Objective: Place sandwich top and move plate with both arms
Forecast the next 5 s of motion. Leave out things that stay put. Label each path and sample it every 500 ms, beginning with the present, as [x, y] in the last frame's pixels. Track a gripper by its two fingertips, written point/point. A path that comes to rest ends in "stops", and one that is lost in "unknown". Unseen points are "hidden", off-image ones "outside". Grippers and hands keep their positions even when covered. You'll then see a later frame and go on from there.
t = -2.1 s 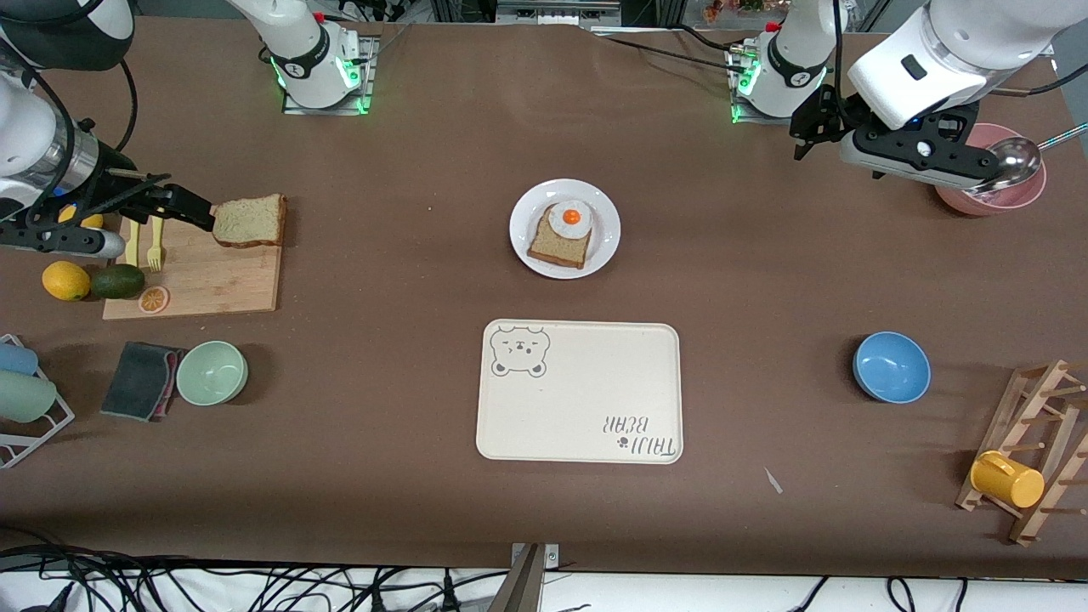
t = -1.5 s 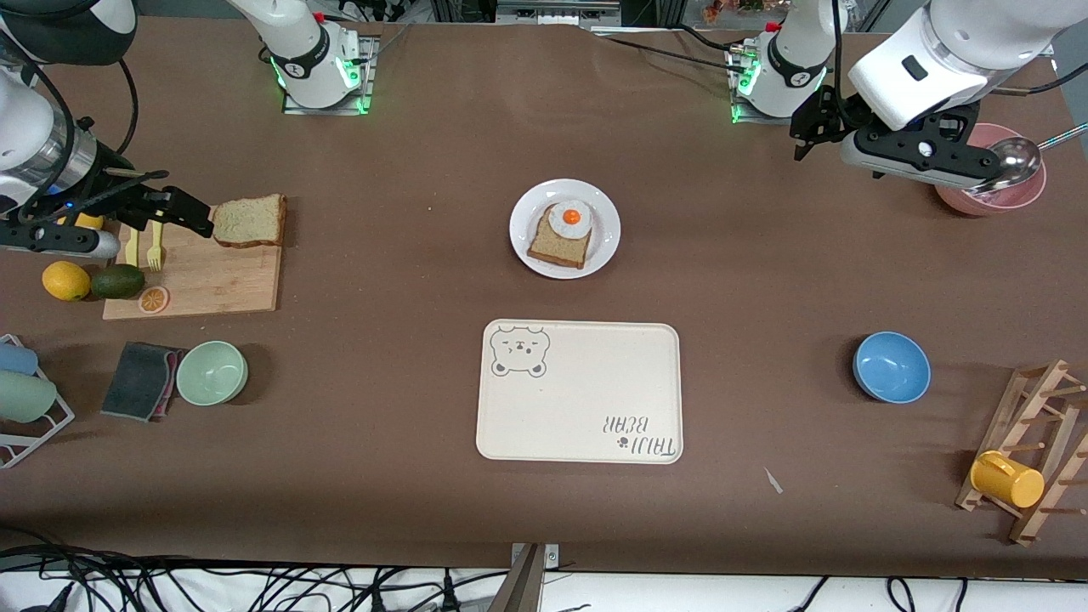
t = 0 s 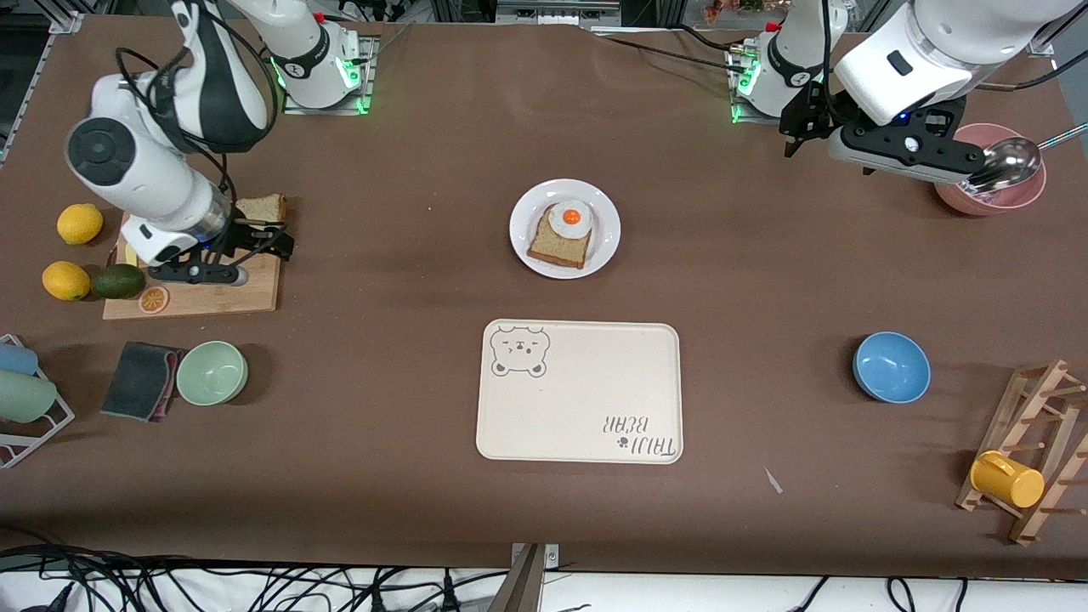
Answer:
plain bread slice: [248, 221] hidden hidden [248, 221] [248, 221] [248, 221] [250, 224] hidden hidden [501, 236] [522, 224]
robot's left gripper: [790, 150]/[861, 166] [790, 150]/[861, 166] [789, 149]/[861, 166] [786, 148]/[857, 165] [786, 148]/[857, 165] [790, 152]/[862, 165] [783, 160]/[854, 165] [771, 157]/[841, 160] stops
robot's right gripper: [233, 252]/[284, 256] [257, 236]/[304, 238] [262, 230]/[307, 230] [250, 218]/[290, 222] [261, 214]/[293, 219] [275, 210]/[278, 210] [267, 215]/[268, 215] [271, 222]/[272, 222] [371, 222]/[372, 222] [498, 194]/[500, 194] [552, 182]/[553, 182]

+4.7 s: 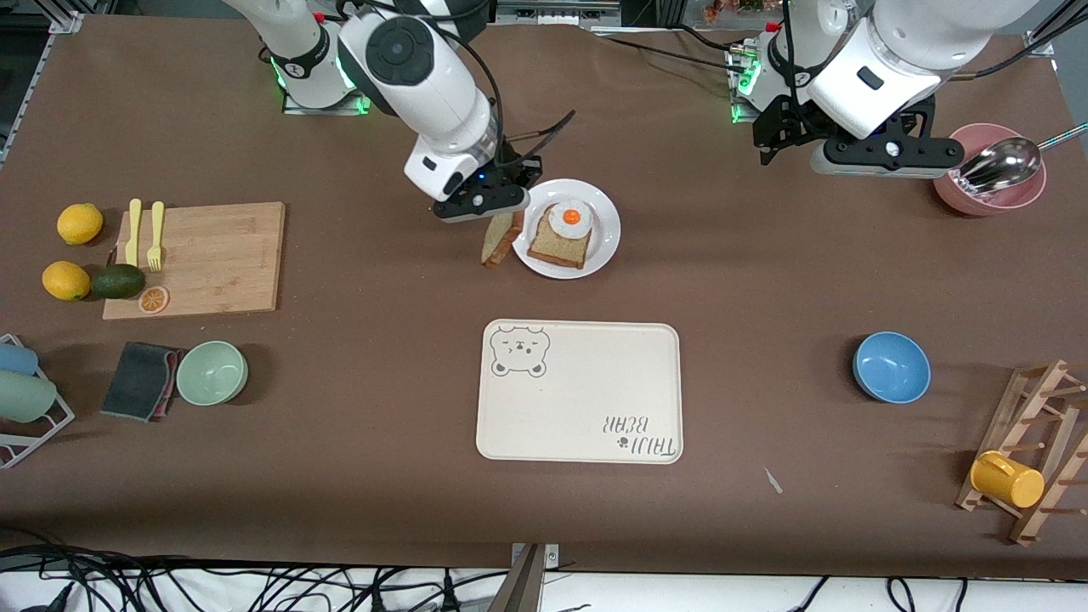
plain bread slice: [501, 236] [533, 218] [554, 208] [558, 214] stops
robot's left gripper: [765, 157]/[836, 159] [766, 158]/[837, 160] [768, 158]/[838, 161] [770, 160]/[841, 162] [770, 160]/[841, 162] [783, 166]/[853, 166] [811, 203]/[877, 198] [806, 230]/[868, 222] [750, 209]/[814, 208] [744, 218]/[804, 217] [704, 252]/[755, 253]
robot's right gripper: [518, 197]/[519, 196] [561, 176]/[562, 176] [569, 176]/[570, 176] [569, 181]/[572, 181] [545, 195]/[581, 192] [453, 215]/[506, 212] [348, 213]/[403, 221] [227, 235]/[284, 240] [164, 233]/[223, 234] [133, 217]/[195, 219] [121, 223]/[182, 227]

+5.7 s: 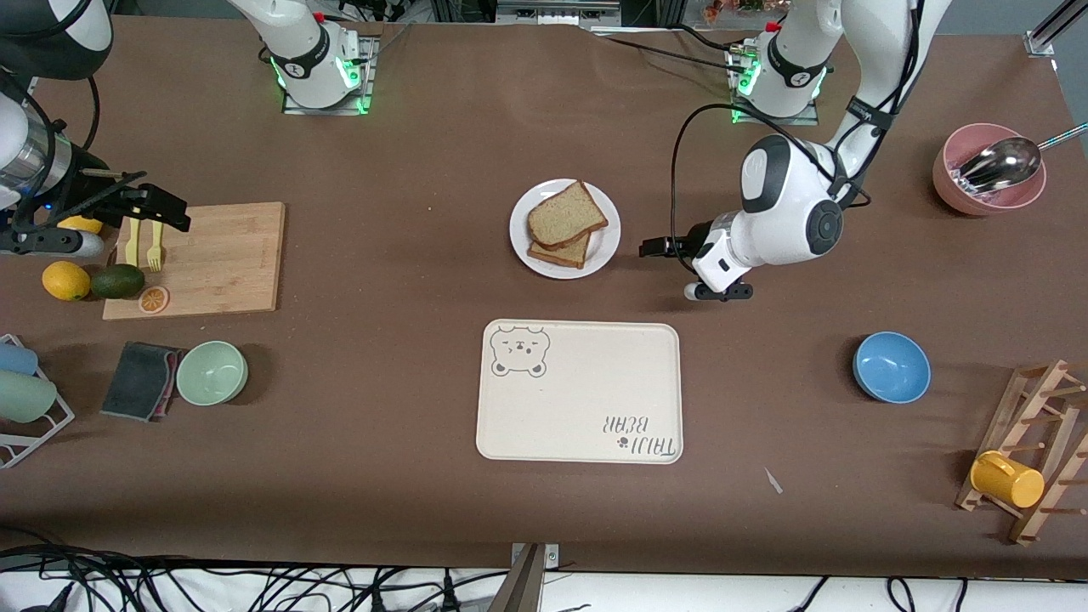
plain bread slice: [566, 216] [566, 216] [566, 216] [566, 216] [566, 216] [566, 216] [565, 216] [564, 217] [563, 218] [564, 232] [560, 251]
white round plate: [564, 228] [564, 228] [564, 228] [564, 228] [564, 228] [564, 228] [564, 228] [563, 229] [563, 230] [564, 245] [564, 263]
bread slice with egg topping: [561, 238] [561, 238] [561, 238] [561, 238] [561, 238] [561, 238] [560, 239] [560, 239] [559, 240] [562, 255] [562, 275]
robot's left gripper: [641, 251]/[678, 252] [625, 241]/[653, 246] [610, 233]/[634, 239] [608, 237]/[627, 242] [602, 236]/[621, 240] [601, 235]/[616, 238] [597, 233]/[610, 235] [598, 233]/[606, 234] [598, 232]/[601, 232] [599, 238]/[602, 238] [600, 253]/[603, 254]

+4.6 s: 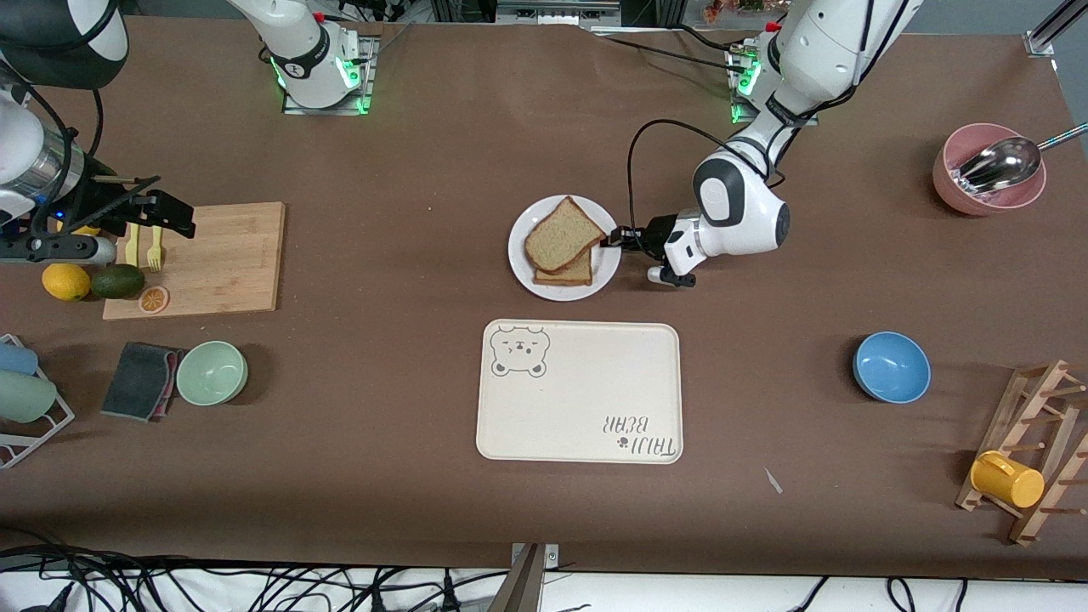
plain bread slice: [564, 235] [559, 255] [549, 277] [549, 319] [548, 354] [543, 368] [547, 378] stops
white round plate: [564, 248] [562, 267] [552, 291] [551, 332] [549, 365] [545, 378] [548, 390] stops
bread slice with egg topping: [563, 258] [561, 279] [554, 303] [554, 346] [554, 380] [550, 393] [553, 402] stops
robot's left gripper: [601, 243]/[603, 243] [599, 255]/[602, 256] [591, 277]/[593, 277] [590, 321]/[591, 321] [588, 344]/[590, 344] [583, 358]/[585, 358] [583, 366]/[585, 366] [591, 370]/[595, 370] [619, 349]/[630, 348] [676, 286]/[705, 295] [723, 238]/[766, 256]
robot's right gripper: [127, 231]/[190, 232] [126, 238]/[189, 239] [125, 240]/[189, 241] [134, 245]/[197, 246] [131, 243]/[194, 244] [128, 241]/[192, 242] [121, 227]/[185, 228] [106, 207]/[172, 209] [109, 208]/[174, 209] [112, 204]/[177, 204] [97, 220]/[165, 221]

